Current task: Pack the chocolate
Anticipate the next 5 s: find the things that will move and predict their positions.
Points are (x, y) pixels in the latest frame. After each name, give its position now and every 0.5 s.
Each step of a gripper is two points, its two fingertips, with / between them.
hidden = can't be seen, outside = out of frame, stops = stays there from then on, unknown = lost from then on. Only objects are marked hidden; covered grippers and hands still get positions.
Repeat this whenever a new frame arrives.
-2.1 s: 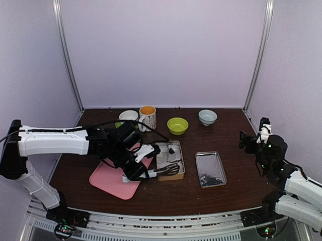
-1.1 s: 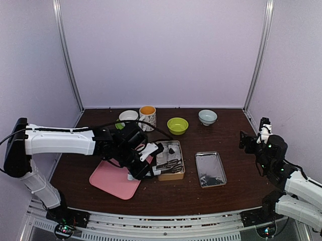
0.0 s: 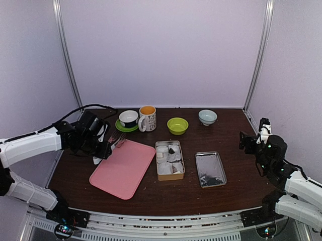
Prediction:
metal tongs with white handle: (110, 148) (111, 150) (113, 149) (112, 145) (119, 145) (134, 157) (141, 168) (141, 168) (139, 168) (136, 163) (126, 154)
light brown square chocolate: (119, 146) (119, 145) (120, 143) (119, 139) (136, 135) (157, 149) (164, 162) (162, 162) (161, 165) (161, 169) (161, 169)
robot's left gripper: (102, 150)/(111, 153) (105, 153)/(113, 155) (108, 151)/(116, 153) (108, 148)/(114, 150) (111, 146)/(116, 147) (126, 160)/(129, 163) (133, 173)/(136, 177) (134, 169)/(138, 172) (132, 170)/(136, 174) (129, 166)/(135, 171) (114, 156)/(121, 160)

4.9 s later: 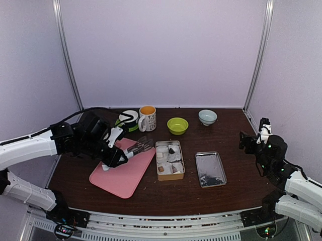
metal tongs with white handle: (129, 153) (117, 157) (119, 163) (121, 165) (123, 168) stops
tin lid with bear pictures: (211, 169) (211, 169) (211, 169) (211, 169) (211, 169) (211, 169) (211, 169) (211, 169) (211, 167) (200, 145) (178, 115)
robot's left gripper: (120, 156)/(127, 160) (110, 162)/(117, 163) (112, 167)/(120, 169) (111, 165)/(121, 167) (108, 159)/(120, 161) (101, 154)/(118, 157) (101, 156)/(118, 159) (102, 156)/(119, 160) (102, 156)/(119, 160) (108, 153)/(122, 156) (137, 126)/(138, 126)
robot's right gripper: (241, 132)/(258, 134) (240, 134)/(257, 135) (243, 132)/(260, 137) (242, 132)/(260, 137) (226, 148)/(240, 149) (210, 157)/(220, 156) (199, 163)/(206, 162) (194, 171)/(201, 170) (199, 171)/(199, 171) (196, 146)/(196, 146) (184, 114)/(184, 114)

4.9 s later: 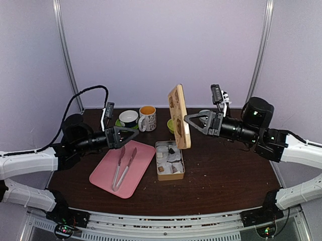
tin lid with bear pictures: (179, 116) (168, 108) (161, 105) (162, 107) (168, 121) (171, 141) (172, 154) (171, 155) (170, 155) stops
robot's left gripper: (134, 131)/(138, 131) (146, 113)/(142, 113) (152, 116)/(149, 116) (147, 114)/(145, 114) (152, 125)/(152, 124) (160, 146)/(161, 145) (161, 157)/(162, 156) (161, 159)/(162, 158) (159, 159)/(161, 157) (154, 157)/(159, 155) (148, 159)/(157, 157)
robot's right gripper: (185, 118)/(185, 118) (176, 104)/(176, 105) (173, 103)/(173, 103) (178, 102)/(176, 103) (181, 122)/(182, 123) (181, 145)/(186, 145) (180, 155)/(185, 155) (179, 154)/(184, 155) (177, 154)/(182, 154) (176, 155)/(182, 155) (173, 151)/(184, 150)

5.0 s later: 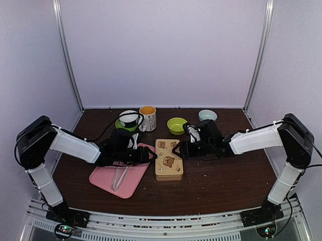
tin lid with bear pictures: (169, 157) (169, 157) (168, 158) (164, 164) (166, 167) stops
tan tin box with paper cups: (169, 161) (169, 161) (168, 162) (164, 168) (166, 170) stops
robot's left gripper: (148, 159)/(157, 156) (152, 149)/(159, 147) (154, 153)/(158, 152) (158, 154)/(162, 153) (163, 155)/(167, 155) (165, 156)/(169, 155) (168, 155)/(172, 155) (160, 143)/(165, 145) (148, 169)/(148, 169) (147, 167)/(147, 167) (153, 168)/(153, 168)
robot's right gripper: (173, 150)/(184, 150) (170, 140)/(182, 140) (165, 140)/(173, 141) (177, 153)/(181, 153) (181, 156)/(184, 156) (182, 157)/(184, 158) (184, 158)/(187, 159) (188, 154)/(193, 154) (168, 173)/(168, 173) (159, 173)/(159, 173) (160, 174)/(161, 174)

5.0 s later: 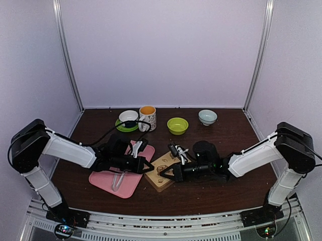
robot's left gripper: (153, 168)/(153, 168) (160, 173)/(160, 173) (164, 177)/(165, 177) (153, 164)/(154, 164) (153, 169)/(154, 169) (123, 144)/(124, 144) (75, 131)/(94, 129) (62, 136)/(81, 137) (63, 131)/(82, 133) (67, 127)/(85, 129) (65, 127)/(83, 128)
robot's right gripper: (160, 174)/(161, 174) (172, 163)/(172, 163) (179, 159)/(179, 159) (175, 145)/(175, 145) (180, 146)/(180, 147) (212, 125)/(212, 125) (241, 119)/(260, 123) (244, 130)/(262, 131) (246, 127)/(263, 130) stops

